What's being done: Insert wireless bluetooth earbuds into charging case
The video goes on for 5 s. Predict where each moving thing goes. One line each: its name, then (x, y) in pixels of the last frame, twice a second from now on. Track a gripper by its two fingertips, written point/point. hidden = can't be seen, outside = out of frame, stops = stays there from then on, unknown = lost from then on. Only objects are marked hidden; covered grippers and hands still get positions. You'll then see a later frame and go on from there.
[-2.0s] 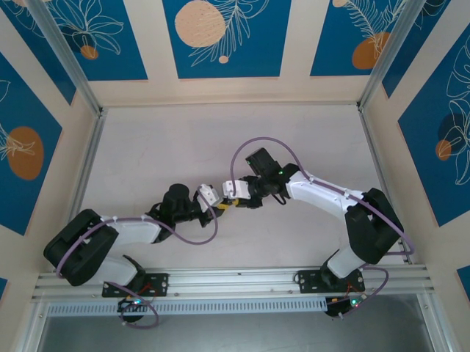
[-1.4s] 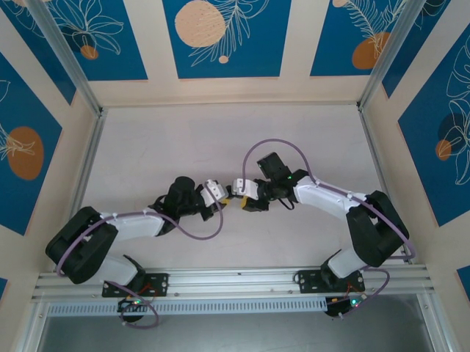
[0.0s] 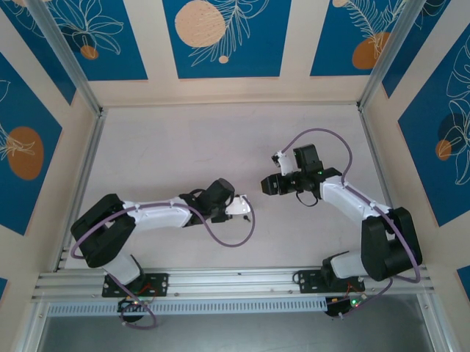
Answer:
black round charging case: hidden hidden hidden hidden (216, 190) (221, 191) (229, 193) (238, 195) (238, 194) (237, 192) (236, 191)
robot's left gripper: (232, 201)/(232, 205) (229, 195)/(230, 198) (217, 196)/(219, 198) (213, 195)/(216, 197) (213, 195)/(216, 197) (220, 200)/(222, 202) (236, 203)/(238, 205) (239, 198)/(241, 201) (238, 198)/(239, 200) (237, 195)/(239, 198) (235, 193)/(237, 196)
robot's right gripper: (264, 186)/(274, 184) (258, 199)/(268, 199) (252, 214)/(262, 212) (250, 219)/(258, 216) (253, 218)/(257, 217) (252, 205)/(255, 204) (253, 184)/(257, 183) (251, 187)/(255, 186) (248, 187)/(251, 186) (245, 187)/(248, 186) (242, 188)/(248, 186)

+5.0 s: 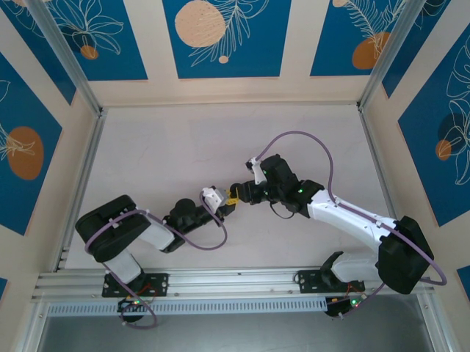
black round charging case: (236, 191) (236, 189) (236, 188) (235, 188) (234, 188) (224, 180) (171, 164) (146, 173) stops
black wireless earbud: hidden hidden (239, 189) (238, 189) (237, 190) (228, 181) hidden hidden hidden hidden hidden
robot's left gripper: (235, 193)/(237, 196) (235, 192)/(237, 195) (235, 191)/(237, 194) (234, 190)/(237, 193) (233, 191)/(235, 194) (223, 183)/(225, 186) (170, 168)/(173, 169) (147, 176)/(150, 176) stops
robot's right gripper: (242, 188)/(248, 186) (241, 186)/(252, 184) (248, 180)/(256, 179) (246, 187)/(253, 188) (246, 188)/(252, 189) (246, 186)/(253, 186) (220, 182)/(226, 180) (186, 199)/(193, 193) (178, 205)/(184, 198) (182, 205)/(187, 199) (190, 205)/(193, 201)

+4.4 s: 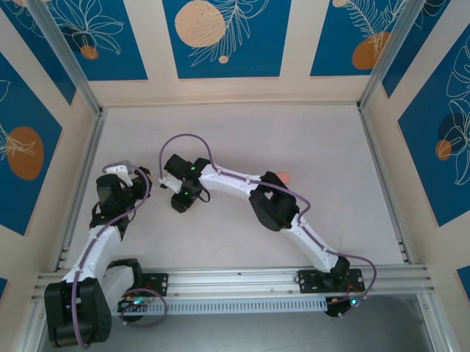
black round charging case: (143, 174) (143, 174) (149, 174) (170, 177) (171, 175) (171, 175) (171, 175) (173, 175) (188, 176) (218, 185) (230, 183)
black wireless earbud: hidden hidden hidden hidden hidden hidden hidden hidden hidden (221, 187) (234, 184)
black wireless earbud: hidden hidden (217, 210) (242, 214) (247, 213) (247, 213) (247, 213) (249, 212) (252, 208) (256, 197) hidden
robot's left gripper: (144, 177)/(147, 176) (144, 177)/(146, 176) (150, 177)/(153, 176) (171, 181)/(174, 180) (172, 179)/(175, 179) (172, 179)/(175, 179) (172, 179)/(175, 179) (172, 179)/(175, 179) (189, 180)/(191, 180) (221, 193)/(223, 195) (234, 190)/(236, 192)
robot's right gripper: (182, 206)/(187, 199) (185, 204)/(189, 199) (218, 205)/(222, 202) (245, 209)/(252, 206) (244, 201)/(253, 199) (245, 212)/(251, 206) (248, 212)/(254, 205) (251, 210)/(254, 206) (254, 205)/(257, 203) (258, 189)/(261, 188) (256, 176)/(258, 176)

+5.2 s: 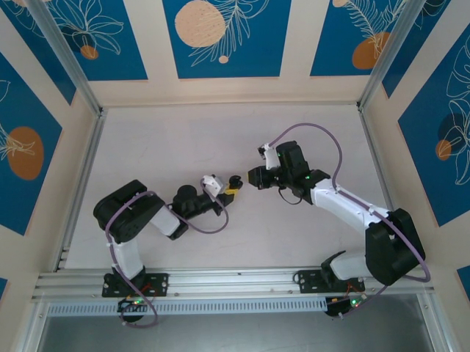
black round charging case: (235, 183) (234, 180) (234, 177) (233, 175) (233, 174) (233, 173) (233, 171) (233, 169) stops
black wireless earbud: (239, 183) hidden hidden hidden hidden hidden hidden hidden (237, 168) stops
robot's left gripper: (236, 187)/(237, 189) (236, 185)/(238, 187) (236, 180)/(238, 183) (235, 179)/(237, 181) (234, 178)/(236, 180) (234, 177)/(236, 179) (234, 176)/(236, 178) (234, 172)/(236, 174) stops
robot's right gripper: (252, 174)/(254, 173) (240, 170)/(243, 169) (238, 170)/(241, 170) (238, 169)/(240, 169) (238, 170)/(241, 169) (239, 170)/(242, 169) (236, 173)/(244, 170) (237, 176)/(246, 172) (242, 169)/(250, 165) (245, 162)/(249, 162) (243, 166)/(245, 166)

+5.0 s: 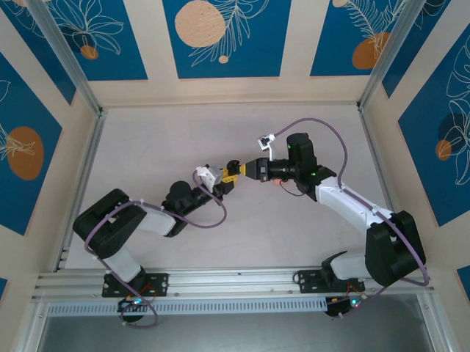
black round charging case: (234, 167) (234, 167) (232, 166) (233, 166) (236, 170) (242, 179) (245, 179) (245, 177) (245, 178) stops
black wireless earbud: (237, 168) (237, 168) hidden hidden hidden (248, 183) (249, 181) hidden hidden hidden hidden
black wireless earbud: (233, 170) (233, 170) (232, 169) hidden hidden (242, 184) (243, 183) hidden hidden hidden hidden
robot's left gripper: (235, 172)/(237, 174) (235, 172)/(237, 174) (234, 171)/(236, 174) (235, 172)/(237, 174) (236, 173)/(238, 176) (243, 183)/(244, 186) stops
robot's right gripper: (243, 166)/(245, 166) (242, 167)/(243, 167) (238, 167)/(239, 167) (235, 167)/(236, 167) (238, 166)/(241, 166) (253, 161)/(259, 156) (247, 171)/(250, 166) (245, 174)/(248, 170) (255, 172)/(257, 166) (260, 171)/(264, 161) (262, 181)/(265, 167)

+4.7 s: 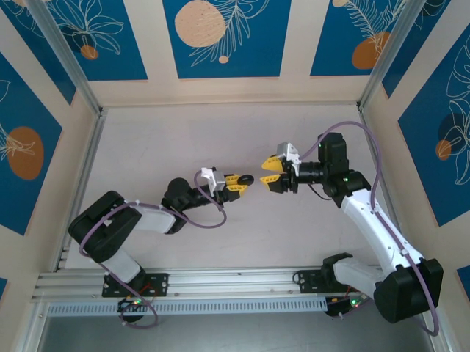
black round charging case: (246, 180) (246, 181) (246, 181) (245, 181) (249, 179) (253, 177) (258, 175) (256, 180) (257, 182) (260, 181) (262, 180)
robot's left gripper: (246, 181)/(247, 184) (246, 182)/(247, 185) (246, 183)/(247, 186) (246, 182)/(247, 186) (232, 169)/(242, 187) (209, 167)/(227, 177) (205, 171)/(224, 180) (206, 170)/(225, 180) (207, 170)/(225, 180) (206, 169)/(225, 179) (182, 152)/(207, 161)
robot's right gripper: (262, 176)/(265, 164) (260, 183)/(262, 169) (254, 185)/(254, 174) (251, 182)/(251, 178) (260, 175)/(261, 172) (263, 176)/(264, 175) (263, 175)/(265, 175) (263, 180)/(265, 180) (264, 181)/(266, 181) (264, 179)/(269, 178) (273, 157)/(282, 155)

